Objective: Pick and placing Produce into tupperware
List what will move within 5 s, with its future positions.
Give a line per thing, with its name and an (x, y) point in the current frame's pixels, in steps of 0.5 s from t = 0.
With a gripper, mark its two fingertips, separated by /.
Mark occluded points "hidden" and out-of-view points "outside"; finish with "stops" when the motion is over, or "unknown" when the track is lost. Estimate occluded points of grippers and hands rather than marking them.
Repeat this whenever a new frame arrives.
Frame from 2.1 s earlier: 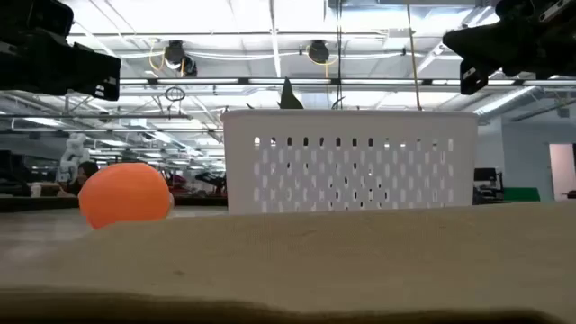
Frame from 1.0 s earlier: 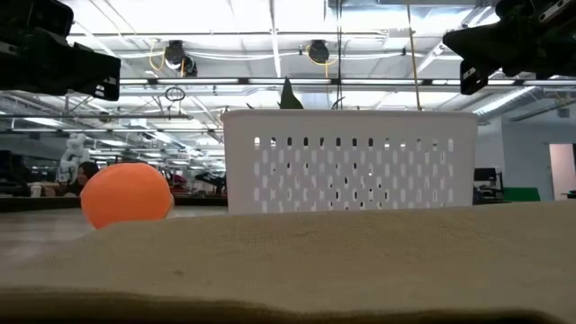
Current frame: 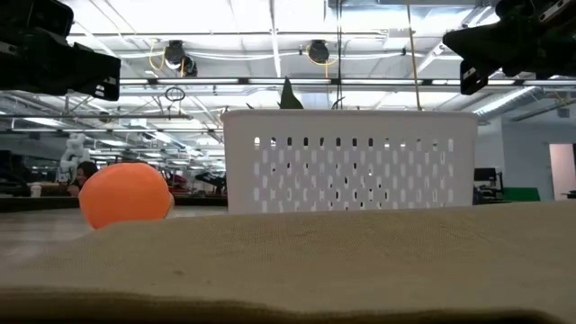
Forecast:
robot's left gripper: (117, 64)/(114, 63) (117, 64)/(114, 63) (117, 64)/(114, 63) (117, 63)/(114, 62) (121, 46)/(118, 45) (131, 48)/(130, 48) (136, 73)/(136, 73) (144, 48)/(144, 48) (176, 25)/(176, 25) (221, 15)/(221, 15) (224, 41)/(224, 41)

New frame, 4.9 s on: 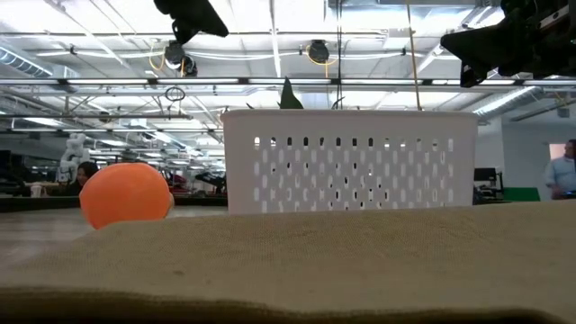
robot's left gripper: (227, 35)/(227, 35) (194, 60)/(194, 60) (175, 58)/(175, 58) (180, 66)/(180, 66) (192, 67)/(177, 63) (208, 63)/(167, 52) (202, 108)/(147, 98) (178, 157)/(124, 146) (186, 183)/(131, 178) (181, 203)/(125, 201) (184, 221)/(128, 223)
robot's right gripper: (441, 40)/(441, 40) (441, 41)/(441, 41) (441, 42)/(441, 42) (441, 46)/(441, 46) (441, 53)/(441, 53) (441, 53)/(441, 53) (441, 59)/(441, 59) (441, 61)/(441, 61) (441, 61)/(441, 61) (440, 64)/(440, 64) (439, 66)/(439, 66)

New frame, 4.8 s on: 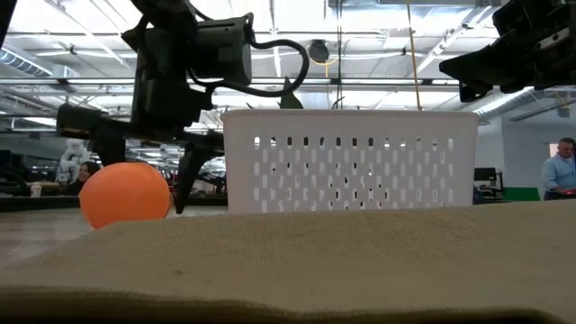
tan toy burger: (157, 203) (157, 203) (157, 203) (158, 201) (166, 184) (186, 118) (202, 61) (211, 42) (231, 56) (267, 80) (305, 88)
robot's left gripper: (178, 216)/(121, 215) (184, 222)/(128, 224) (181, 222)/(128, 223) (176, 222)/(137, 223) (184, 206)/(149, 208) (210, 126)/(184, 126) (215, 75)/(194, 67) (228, 57)/(210, 47) (246, 70)/(235, 58) (287, 99)/(274, 87) (338, 87)/(330, 77)

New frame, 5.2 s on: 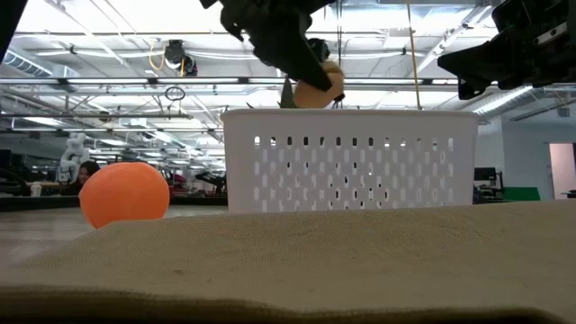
tan toy burger: (319, 86) (322, 98) (323, 111) (322, 126) (320, 142) (317, 158) (311, 175) (311, 183) (310, 185) (310, 190) (309, 195)
robot's left gripper: (340, 97)/(328, 89) (350, 116)/(335, 111) (335, 125)/(316, 123) (354, 120)/(340, 119) (346, 152)/(322, 156) (339, 168)/(311, 173) (330, 193)/(302, 198) (331, 198)/(302, 204) (331, 199)/(298, 205) (344, 165)/(312, 170) (337, 141)/(326, 141)

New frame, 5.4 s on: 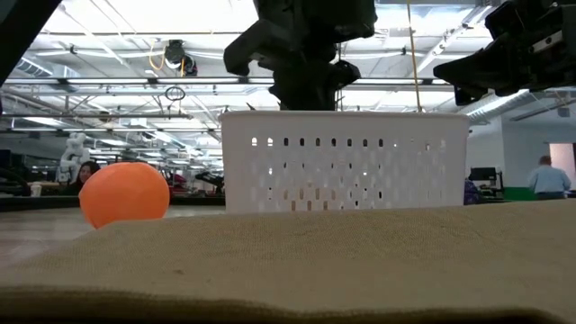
robot's left gripper: (331, 141)/(330, 141) (308, 40)/(308, 40) outside outside outside (158, 19)/(158, 19) (155, 53)/(155, 53) stops
robot's right gripper: (433, 69)/(433, 69) (433, 70)/(433, 70) (433, 69)/(433, 69) (433, 70)/(433, 70) (433, 69)/(433, 69) (433, 70)/(433, 70) (430, 78)/(430, 78) (419, 79)/(419, 79) (418, 62)/(418, 62) (412, 67)/(412, 67) (430, 86)/(430, 86)

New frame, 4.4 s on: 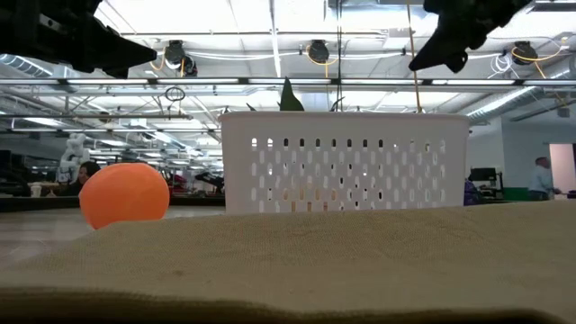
robot's left gripper: (155, 54)/(154, 53) (156, 56)/(154, 55) (155, 55)/(154, 55) (155, 56)/(154, 55) (155, 60)/(153, 59) (155, 60)/(153, 59) (155, 60)/(153, 59) (155, 61)/(152, 59) (154, 64)/(152, 63) (154, 64)/(152, 63) (152, 70)/(150, 69)
robot's right gripper: (412, 66)/(412, 66) (424, 81)/(424, 81) (438, 102)/(438, 102) (435, 105)/(435, 105) (437, 108)/(437, 108) (434, 107)/(434, 111) (436, 103)/(437, 114) (446, 126)/(446, 140) (449, 146)/(451, 164) (444, 155)/(445, 171) (449, 181)/(452, 193)

